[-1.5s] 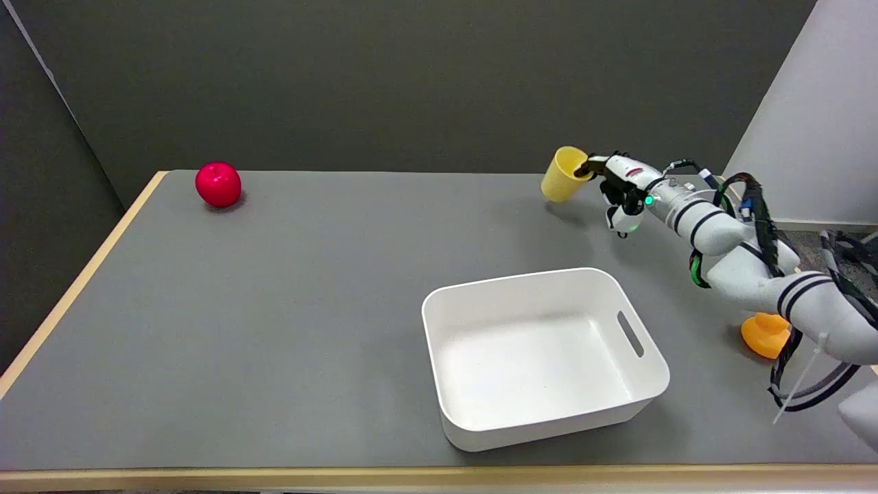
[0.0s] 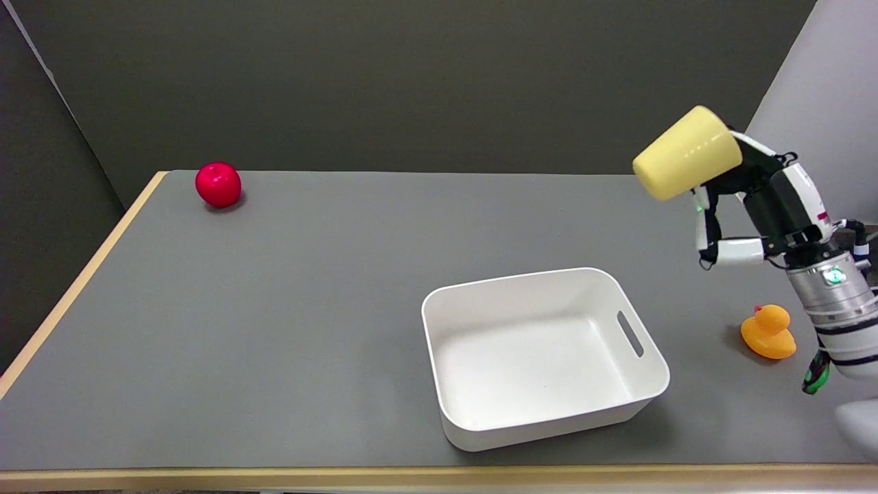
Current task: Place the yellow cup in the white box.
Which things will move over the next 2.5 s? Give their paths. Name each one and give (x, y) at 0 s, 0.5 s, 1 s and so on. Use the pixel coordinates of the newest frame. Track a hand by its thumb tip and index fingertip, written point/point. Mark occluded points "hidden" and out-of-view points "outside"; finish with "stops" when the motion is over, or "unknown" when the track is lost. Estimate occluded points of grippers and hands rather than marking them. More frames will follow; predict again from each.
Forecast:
yellow cup: (686, 154) (626, 216) (567, 279) (512, 320) (477, 332) (468, 344)
robot hand: (700, 192)/(702, 154) (661, 246)/(641, 211) (622, 301)/(580, 269) (595, 335)/(535, 296) (593, 327)/(529, 268) (598, 313)/(539, 242)

